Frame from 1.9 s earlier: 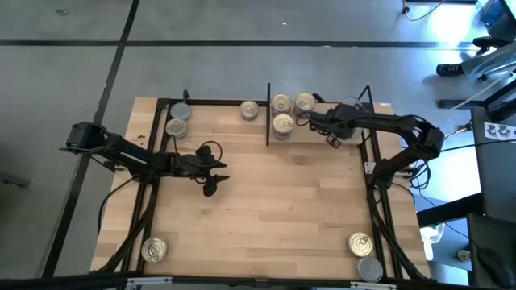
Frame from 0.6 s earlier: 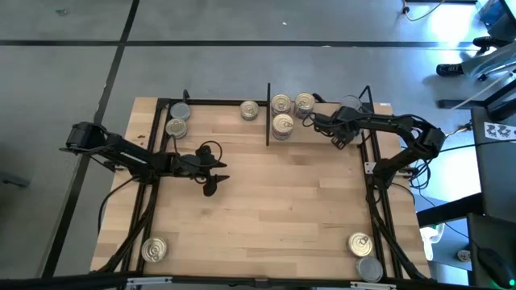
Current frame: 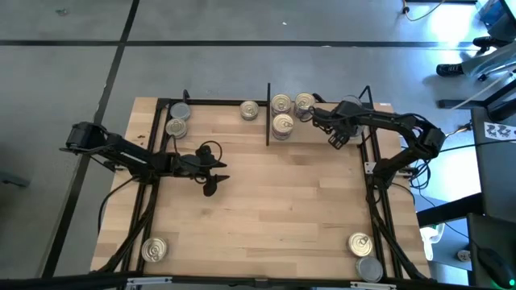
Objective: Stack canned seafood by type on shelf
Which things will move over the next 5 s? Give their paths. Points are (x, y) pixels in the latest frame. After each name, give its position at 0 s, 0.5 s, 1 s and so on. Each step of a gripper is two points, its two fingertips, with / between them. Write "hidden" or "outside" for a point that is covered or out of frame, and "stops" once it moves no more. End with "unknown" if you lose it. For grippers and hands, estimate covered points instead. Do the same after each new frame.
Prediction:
gold pull-tab can: (249, 110) (249, 110) (249, 110) (249, 110) (249, 110) (249, 110) (249, 110) (249, 110) (248, 121) (251, 148) (255, 175)
robot's left gripper: (227, 166)/(230, 176) (227, 166)/(230, 176) (227, 166)/(230, 176) (227, 166)/(230, 176) (233, 169)/(234, 180) (243, 155)/(247, 167) (246, 115)/(251, 124) (248, 106)/(252, 111) (245, 121)/(248, 127) (249, 146)/(250, 152) (256, 182)/(255, 189)
robot's right gripper: (348, 134)/(357, 124) (351, 137)/(360, 127) (349, 134)/(359, 124) (334, 143)/(343, 132) (308, 169)/(313, 157) (282, 187)/(285, 173) (281, 178)/(286, 165) (281, 180)/(285, 168) (282, 182)/(285, 169) (279, 173)/(282, 159) (279, 181)/(281, 167)

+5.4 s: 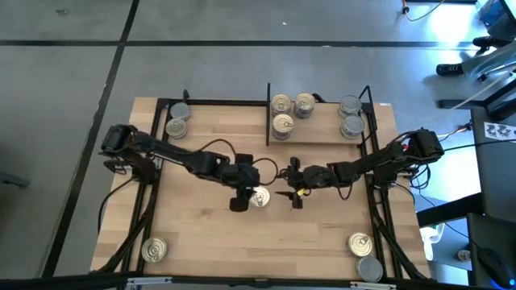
gold pull-tab can: (259, 197) (260, 197) (260, 197) (259, 196) (258, 196) (257, 196) (256, 194) (257, 191) (257, 188) (257, 187) (260, 185)
robot's left gripper: (256, 184)/(256, 192) (254, 191)/(253, 199) (254, 188)/(253, 201) (253, 188)/(252, 200) (250, 189)/(249, 200) (249, 189)/(247, 200) (248, 188)/(247, 199) (248, 183)/(248, 194) stops
robot's right gripper: (275, 192)/(275, 178) (274, 191)/(274, 177) (273, 188)/(275, 174) (274, 188)/(275, 175) (276, 204)/(274, 189) (265, 207)/(261, 194) (264, 205)/(260, 193) (265, 202)/(261, 190) (266, 198)/(260, 188) (262, 190)/(258, 184) (265, 187)/(263, 180)

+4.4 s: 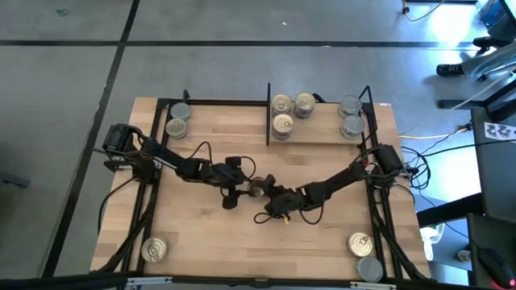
gold pull-tab can: (256, 188) (260, 186) (284, 164) (307, 140) (307, 131) (305, 129) stops
robot's left gripper: (249, 183)/(248, 194) (248, 182)/(247, 193) (237, 182)/(237, 193) (237, 182)/(238, 193) (237, 182)/(238, 193) (237, 182)/(238, 193) (237, 182)/(238, 193) (237, 183)/(238, 193) (237, 182)/(238, 193) (244, 182)/(244, 194) (246, 190)/(244, 202)
robot's right gripper: (263, 191)/(257, 183) (264, 190)/(261, 184) (288, 171)/(289, 162) (310, 142)/(313, 134) (307, 134)/(310, 125) (307, 132)/(309, 123) (304, 133)/(309, 118) (303, 135)/(308, 119) (304, 146)/(309, 129) (287, 192)/(289, 173) (274, 203)/(276, 185)

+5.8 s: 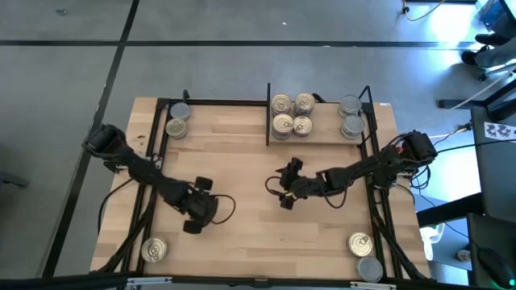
gold pull-tab can: (154, 250) (154, 250) hidden hidden hidden hidden (250, 206) (249, 207) (249, 207) (247, 210) (246, 212)
robot's left gripper: (209, 203)/(207, 212) (179, 227)/(180, 233) (152, 244)/(155, 250) (159, 241)/(161, 247) (193, 220)/(194, 227) (233, 207)/(233, 214) (257, 191)/(257, 199) (242, 197)/(241, 211) (240, 195)/(239, 209) stops
robot's right gripper: (271, 189)/(275, 171) (268, 189)/(272, 170) (268, 189)/(272, 170) (268, 189)/(272, 171) (270, 189)/(274, 171) (272, 191)/(276, 173) (274, 191)/(277, 173) (274, 191)/(277, 173) (273, 191)/(276, 173) (269, 204)/(268, 185) (266, 208)/(266, 190)

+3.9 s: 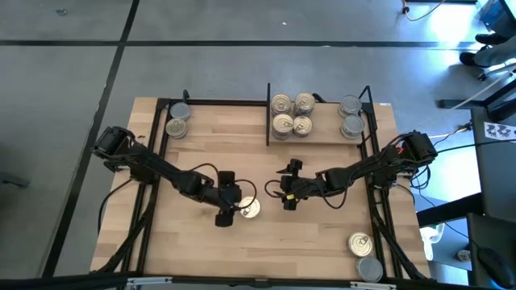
gold pull-tab can: (249, 207) (248, 209) (246, 212) (246, 214) (249, 219) (251, 217) stops
robot's left gripper: (241, 195)/(240, 209) (238, 196)/(238, 210) (238, 196)/(238, 210) (240, 201)/(240, 214) (244, 204)/(244, 217) (248, 202)/(248, 216) (248, 202)/(248, 216) (245, 202)/(245, 215) (242, 202)/(242, 216) stops
robot's right gripper: (273, 191)/(276, 173) (270, 199)/(271, 180) (267, 206)/(266, 187) (263, 212)/(263, 194) (251, 215)/(252, 197) (253, 204)/(256, 187) (274, 195)/(276, 178) (268, 212)/(270, 193) (263, 223)/(260, 204) (260, 226)/(254, 209) (259, 229)/(252, 214)

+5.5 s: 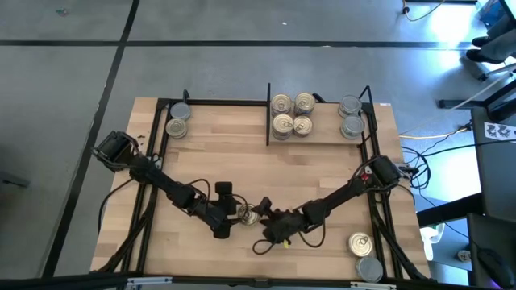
gold pull-tab can: (248, 214) (247, 215) (249, 213) (264, 199) (286, 170) (307, 133) (306, 121) stops
robot's left gripper: (240, 205)/(239, 218) (240, 205)/(239, 218) (240, 203)/(240, 217) (234, 196)/(235, 211) (235, 194)/(236, 208) (236, 191)/(237, 206) stops
robot's right gripper: (260, 219)/(252, 208) (256, 217)/(248, 208) (255, 218)/(250, 212) (261, 208)/(258, 200) (293, 176)/(294, 166) (309, 139)/(312, 130) (306, 126)/(309, 117) (304, 124)/(307, 115) (300, 132)/(303, 119) (301, 132)/(305, 119) (304, 135)/(308, 122)

